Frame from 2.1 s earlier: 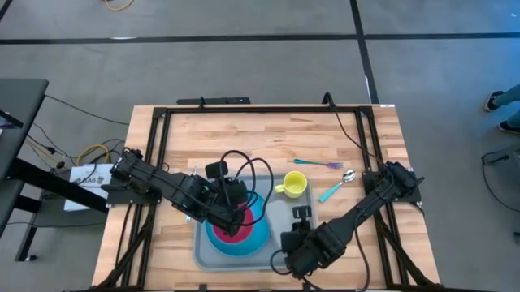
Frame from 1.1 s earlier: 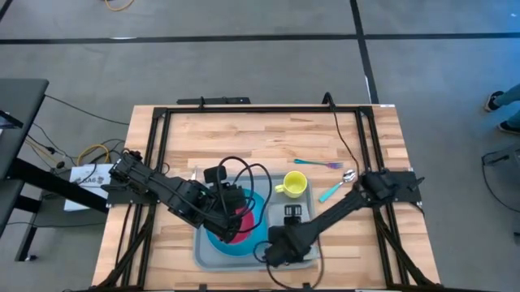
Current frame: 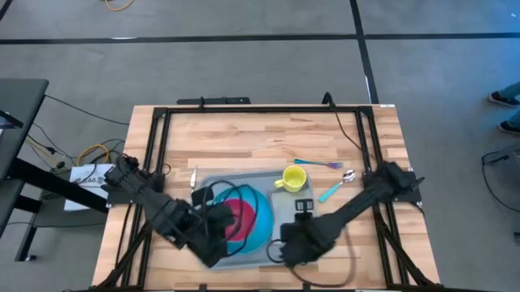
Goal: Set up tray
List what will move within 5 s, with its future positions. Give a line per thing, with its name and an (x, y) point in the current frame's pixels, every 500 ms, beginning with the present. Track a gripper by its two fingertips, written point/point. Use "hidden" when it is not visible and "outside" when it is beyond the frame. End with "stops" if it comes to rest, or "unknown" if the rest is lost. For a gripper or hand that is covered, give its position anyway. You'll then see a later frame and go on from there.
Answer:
spoon with turquoise handle: (338, 185) (338, 185) (338, 185) (338, 185) (338, 185) hidden hidden hidden hidden (325, 203) (301, 216)
iridescent fork: (318, 163) (318, 163) (318, 163) (318, 163) (318, 163) (318, 163) (318, 163) (314, 162) (308, 161) (303, 161) (303, 161)
robot's left gripper: (225, 218)/(227, 225) (218, 221)/(220, 229) (175, 179)/(180, 183) (177, 188)/(182, 191) (185, 190)/(190, 193) (188, 191)/(193, 194) stops
robot's right gripper: (299, 229)/(299, 222) (324, 220)/(326, 213) (336, 194)/(340, 189) (337, 189)/(342, 186) (337, 188)/(343, 185) (335, 189)/(341, 189) (332, 186)/(338, 187) (331, 185)/(334, 185) (334, 190)/(336, 190) (323, 205)/(325, 204) (297, 219)/(298, 218)

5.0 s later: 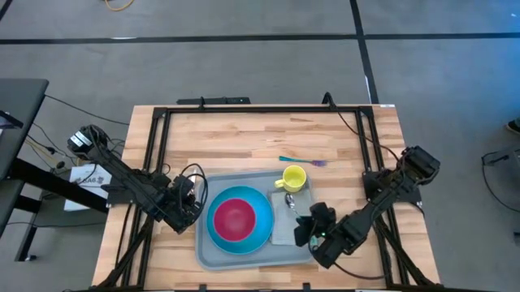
spoon with turquoise handle: (301, 216) (284, 215) (284, 217) stops
robot's right gripper: (297, 219)/(298, 218) (279, 219)/(280, 218) (282, 220)/(285, 219) (279, 223)/(284, 222) (278, 220)/(286, 215) (282, 208)/(287, 200) (316, 170)/(320, 165) (328, 165)/(331, 160) (319, 154)/(321, 150) (324, 157)/(329, 155) (327, 162)/(332, 161)

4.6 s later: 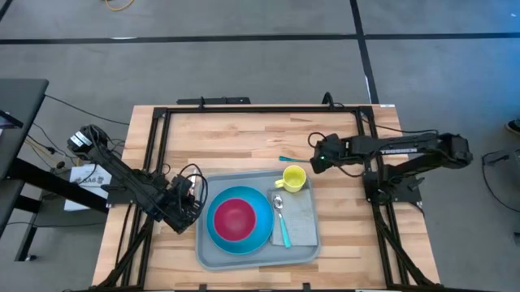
robot's right gripper: (324, 159)/(329, 157) (325, 162)/(329, 161) (324, 163)/(328, 163) (320, 163)/(324, 163) (318, 168)/(323, 168) (317, 167)/(320, 167) (320, 167)/(322, 167) (332, 168)/(335, 168) (325, 165)/(329, 166) (325, 166)/(330, 167) (320, 165)/(325, 166)

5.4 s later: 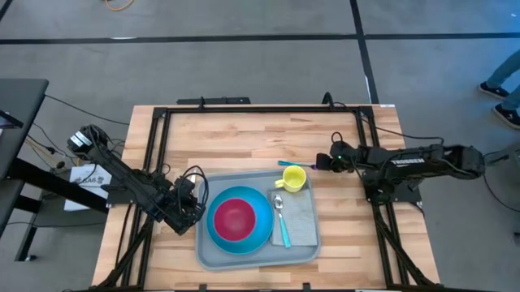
iridescent fork: (302, 165) (299, 165) (307, 150) (309, 166) (307, 193) (304, 221) (293, 223) (287, 222) (290, 228) (289, 226) (291, 230)
robot's right gripper: (318, 166)/(322, 166) (318, 165)/(318, 165) (322, 150)/(323, 150) (332, 142)/(332, 142) (329, 188)/(329, 188) (315, 206)/(315, 206) (301, 204)/(301, 204) (293, 203)/(293, 203) (299, 207)/(299, 207) (302, 205)/(301, 205) (297, 207)/(297, 207)

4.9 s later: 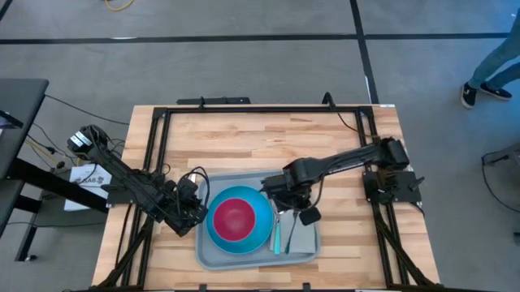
knife with light blue handle: (191, 195) (191, 195) (191, 195) (191, 195) (191, 195) (191, 195) (191, 195) (191, 195) (194, 182) (214, 184) (245, 196)
robot's left gripper: (198, 197)/(202, 200) (198, 197)/(202, 200) (197, 197)/(202, 200) (186, 206)/(191, 209) (190, 209)/(195, 211) (187, 205)/(191, 208) (185, 205)/(189, 207) (184, 205)/(185, 206) (184, 200)/(185, 201) (207, 190)/(208, 191) (252, 211)/(253, 212)
robot's right gripper: (298, 208)/(298, 208) (291, 204)/(290, 202) (289, 205)/(286, 199) (283, 199)/(282, 191) (294, 201)/(292, 194) (294, 202)/(292, 194) (293, 201)/(292, 193) (298, 210)/(297, 202) (317, 209)/(317, 200) (318, 228)/(317, 219) (324, 224)/(327, 216)

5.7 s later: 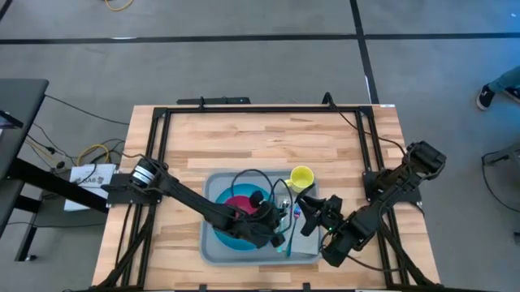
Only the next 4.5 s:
knife with light blue handle: (288, 213) (288, 212) (289, 211) (289, 211) (291, 214) (292, 216) (304, 219) (317, 223) (306, 227) (304, 229)
robot's left gripper: (286, 212)/(286, 213) (284, 210)/(284, 211) (284, 208)/(284, 209) (284, 206)/(285, 207) (284, 205)/(285, 206) (285, 210)/(287, 214) (272, 210)/(273, 215) (252, 186)/(254, 191) stops
robot's right gripper: (297, 199)/(300, 196) (299, 211)/(303, 207) (296, 200)/(299, 197) (292, 193)/(296, 190) (292, 188)/(293, 188) (291, 193)/(291, 193) (312, 209)/(312, 209) (314, 215)/(314, 215) (300, 219)/(300, 219) (301, 225)/(302, 224)

